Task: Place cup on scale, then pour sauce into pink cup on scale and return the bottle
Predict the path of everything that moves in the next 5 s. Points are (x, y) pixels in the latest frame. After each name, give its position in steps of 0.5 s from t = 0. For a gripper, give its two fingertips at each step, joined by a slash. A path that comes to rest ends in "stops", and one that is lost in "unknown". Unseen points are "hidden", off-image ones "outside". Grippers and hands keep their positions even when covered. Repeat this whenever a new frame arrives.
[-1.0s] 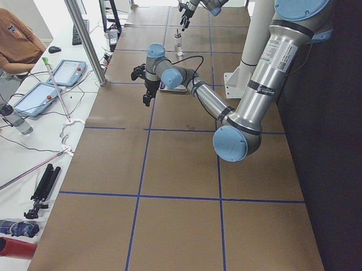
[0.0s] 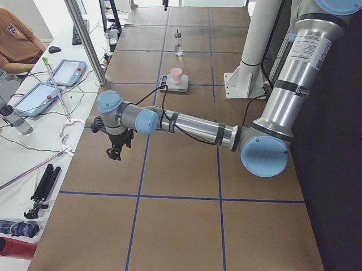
robot's left gripper: (120, 159)/(129, 147) (137, 173)/(145, 156) (153, 171)/(159, 152) (153, 187)/(157, 168) (156, 192)/(159, 172) (154, 192)/(157, 173) (154, 190)/(157, 170) stops
robot's right gripper: (167, 11)/(165, 6) (168, 3)/outside (168, 3)/outside (169, 5)/(166, 0) (169, 5)/(167, 0) (173, 7)/(170, 2) (174, 7)/(172, 3) stops

